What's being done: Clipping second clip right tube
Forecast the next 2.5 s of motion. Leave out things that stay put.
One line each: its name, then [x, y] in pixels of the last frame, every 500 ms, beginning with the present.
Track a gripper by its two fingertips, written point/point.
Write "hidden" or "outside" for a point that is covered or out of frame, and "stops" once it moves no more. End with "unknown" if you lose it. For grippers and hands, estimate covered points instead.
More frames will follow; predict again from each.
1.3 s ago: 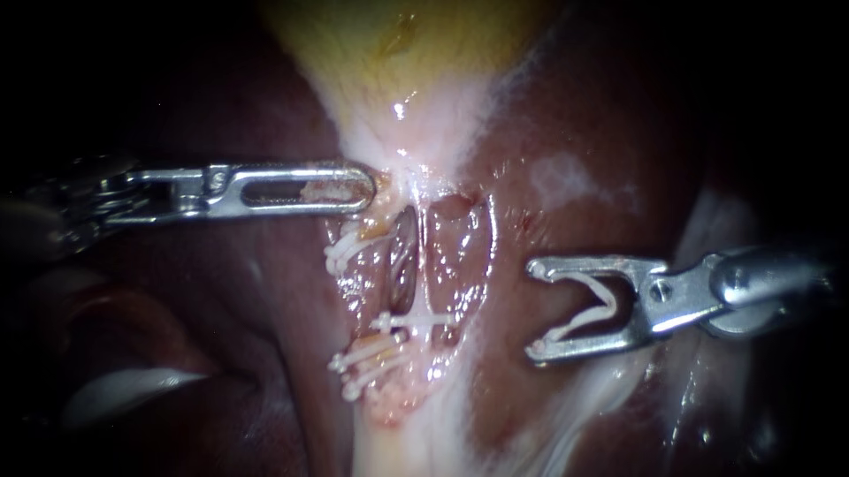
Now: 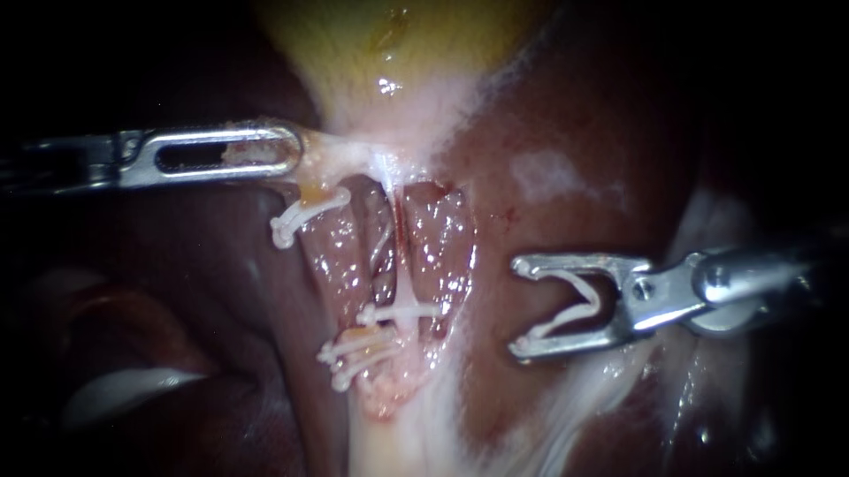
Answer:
white surgical clip: [562, 303] [482, 288] [428, 288] [410, 296] [394, 304] [391, 306]
right gripper: [513, 264]/[511, 350] [443, 258]/[432, 327] [403, 258]/[377, 323] [375, 272]/[363, 332] [351, 287]/[351, 335] [344, 301]/[344, 317]

